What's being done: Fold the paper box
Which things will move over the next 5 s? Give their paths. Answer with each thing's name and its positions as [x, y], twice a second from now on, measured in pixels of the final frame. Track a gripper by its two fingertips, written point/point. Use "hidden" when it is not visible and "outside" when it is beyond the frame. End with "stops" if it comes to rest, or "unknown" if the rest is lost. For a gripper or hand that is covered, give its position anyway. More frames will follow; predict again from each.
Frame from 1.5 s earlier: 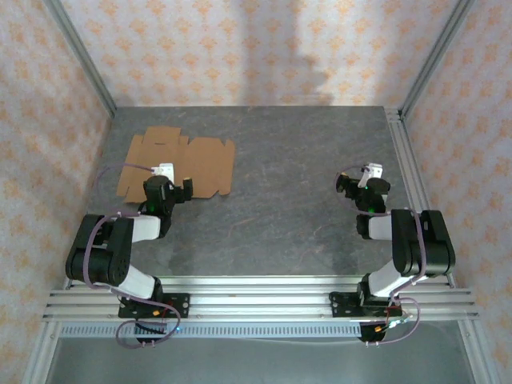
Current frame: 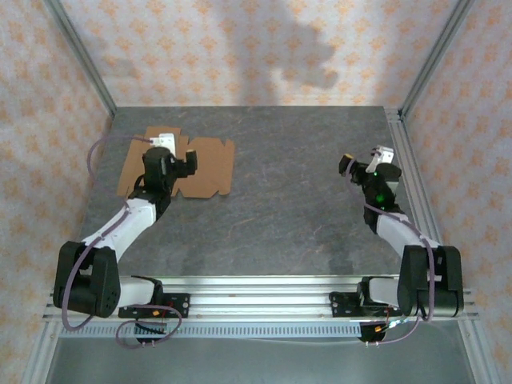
flat brown cardboard box blank: [174, 166] [179, 167] [184, 168] [209, 174] [222, 180] [218, 181] [216, 184] [227, 186] [238, 188] [244, 189] [242, 196]
robot's left gripper: [158, 153]/[188, 152] [162, 162]/[188, 153] [184, 176]/[209, 170] [225, 181]/[250, 181] [199, 157]/[225, 152] [186, 170]/[200, 166] [182, 185]/[197, 180] [222, 211]/[238, 209] [221, 166]/[237, 162] [237, 156]/[252, 153] [221, 172]/[236, 168]
robot's right gripper: [348, 157]/[374, 162] [325, 151]/[352, 156] [325, 154]/[351, 162] [324, 153]/[350, 162] [316, 153]/[342, 158] [257, 172]/[282, 173] [251, 174]/[270, 180] [258, 148]/[278, 153] [267, 150]/[291, 153] [251, 222]/[273, 214] [258, 210]/[281, 207]

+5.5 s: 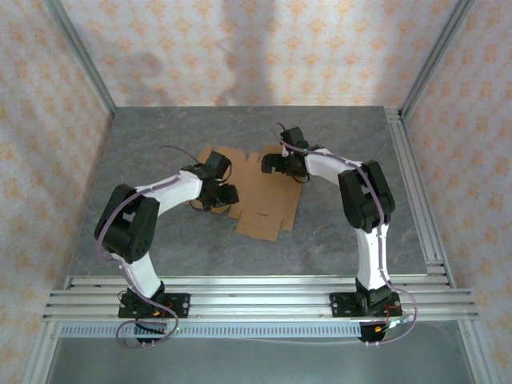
flat brown cardboard box blank: [250, 190] [250, 187] [249, 187] [249, 187] [259, 185] [272, 188] [270, 187] [266, 188] [258, 192] stops
robot's left gripper: [216, 204]/[233, 200] [222, 188]/[240, 183] [217, 185]/[228, 182] [216, 190]/[228, 186] [206, 188]/[228, 180] [196, 185]/[221, 175] [189, 185]/[214, 174] [187, 188]/[212, 178] [194, 186]/[220, 176] [213, 175]/[237, 168] [215, 173]/[239, 165]
robot's right gripper: [266, 168]/[290, 170] [275, 155]/[298, 160] [298, 190]/[310, 200] [294, 195]/[295, 196] [301, 179]/[301, 179] [316, 176]/[316, 176] [308, 176]/[309, 176] [306, 182]/[307, 181] [298, 177]/[317, 175] [299, 182]/[311, 185] [305, 181]/[305, 182]

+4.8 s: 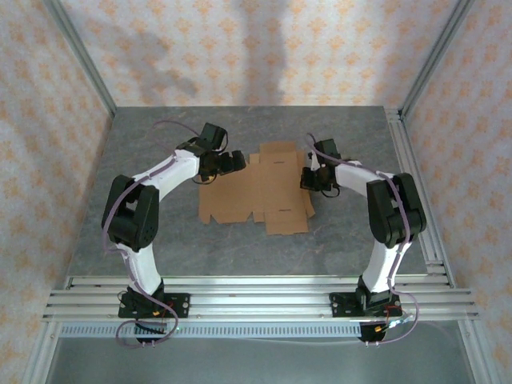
robot's left gripper: [215, 173]/[239, 165] [214, 172]/[238, 164] [220, 164]/[242, 161] [237, 166]/[254, 166] [236, 166]/[254, 166] [240, 167]/[254, 167] [239, 166]/[256, 167] [239, 158]/[257, 158] [239, 158]/[257, 158] [242, 163]/[260, 164] [242, 167]/[260, 169]
robot's right gripper: [304, 184]/[304, 184] [304, 176]/[304, 176] [305, 179]/[305, 179] [299, 177]/[299, 177] stops

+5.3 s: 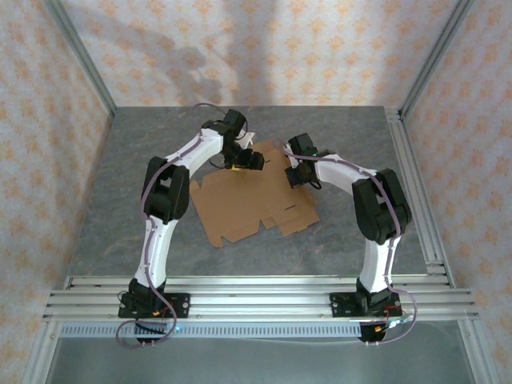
flat brown cardboard box blank: [253, 195] [253, 195] [252, 195] [248, 196] [243, 198] [243, 199] [244, 200] [244, 201] [243, 198] stops
robot's left gripper: [243, 168]/[260, 169] [243, 173]/[258, 174] [240, 166]/[257, 166] [248, 129]/[267, 125] [260, 132]/[276, 130] [260, 131]/[278, 131] [261, 131]/[280, 132] [266, 135]/[283, 137] [259, 139]/[276, 140] [262, 142]/[276, 140] [264, 143]/[274, 139]
robot's right gripper: [297, 177]/[297, 177] [297, 176]/[297, 176] [296, 176]/[296, 176] [293, 171]/[293, 171] [287, 169]/[287, 169] [285, 170]/[285, 170] [285, 170]/[285, 170] [285, 172]/[285, 172] [286, 169]/[286, 169] stops

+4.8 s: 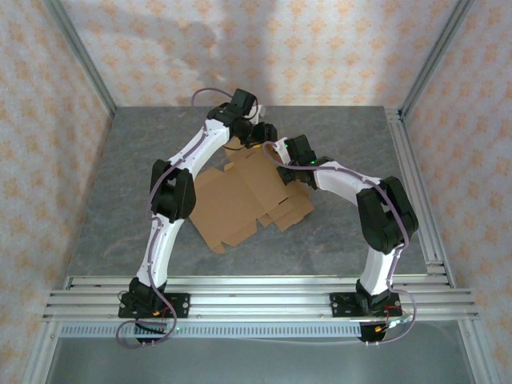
robot's left gripper: [263, 143]/[275, 139] [265, 143]/[275, 140] [267, 144]/[272, 142] [266, 145]/[274, 141] [261, 147]/[274, 141] [222, 137]/[250, 133] [189, 159]/[216, 153] stops
robot's right gripper: [286, 167]/[286, 167] [286, 167]/[286, 167] [285, 166]/[285, 166] [285, 166]/[285, 166] [285, 166]/[285, 166] [289, 169]/[289, 169] [290, 176]/[298, 173] [290, 180]/[297, 177] stops

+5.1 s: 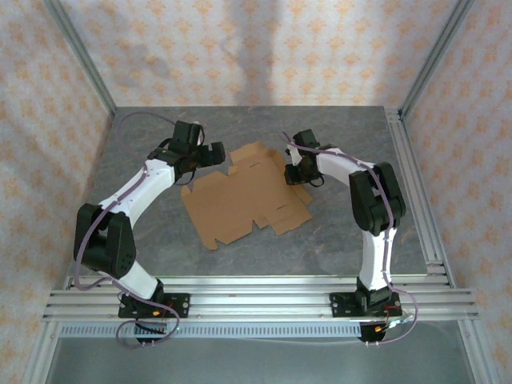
flat brown cardboard box blank: [245, 196] [245, 193] [245, 190] [249, 196] [254, 202] [251, 207] [243, 215] [242, 217] [242, 216] [242, 215] [251, 202]
robot's left gripper: [191, 157]/[218, 152] [191, 157]/[218, 152] [190, 157]/[218, 151] [186, 158]/[213, 150] [177, 160]/[202, 149] [177, 161]/[200, 148] stops
robot's right gripper: [289, 181]/[294, 180] [289, 182]/[293, 181] [291, 181]/[291, 181] [290, 180]/[290, 180] [290, 169]/[291, 169] [286, 170]/[286, 170] [278, 186]/[281, 183] [277, 186]/[281, 182] [277, 188]/[281, 185] [280, 185]/[281, 185] [285, 164]/[285, 164]

